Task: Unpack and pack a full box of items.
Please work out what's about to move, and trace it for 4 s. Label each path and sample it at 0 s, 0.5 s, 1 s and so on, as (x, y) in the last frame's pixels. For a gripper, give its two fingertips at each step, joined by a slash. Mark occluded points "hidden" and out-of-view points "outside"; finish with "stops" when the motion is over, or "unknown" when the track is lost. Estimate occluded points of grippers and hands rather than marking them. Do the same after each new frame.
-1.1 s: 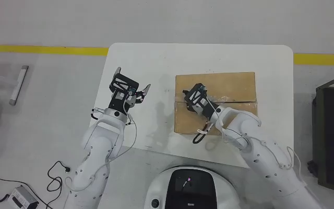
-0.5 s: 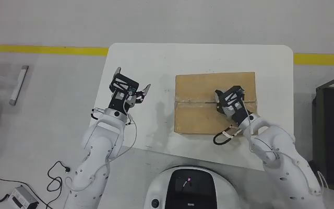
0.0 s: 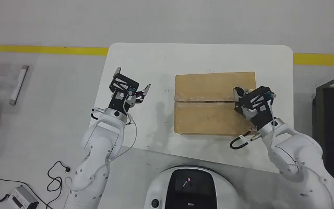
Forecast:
robot's left gripper: (117, 68)/(152, 87) (117, 68)/(152, 87) (117, 68)/(152, 87) (117, 68)/(152, 87) (117, 69)/(152, 87) (126, 78)/(160, 95) stops
robot's right gripper: (232, 90)/(232, 89) (179, 91)/(179, 91) (187, 98)/(187, 98) (226, 97)/(226, 97) (281, 89)/(282, 89) (302, 99)/(302, 99) stops

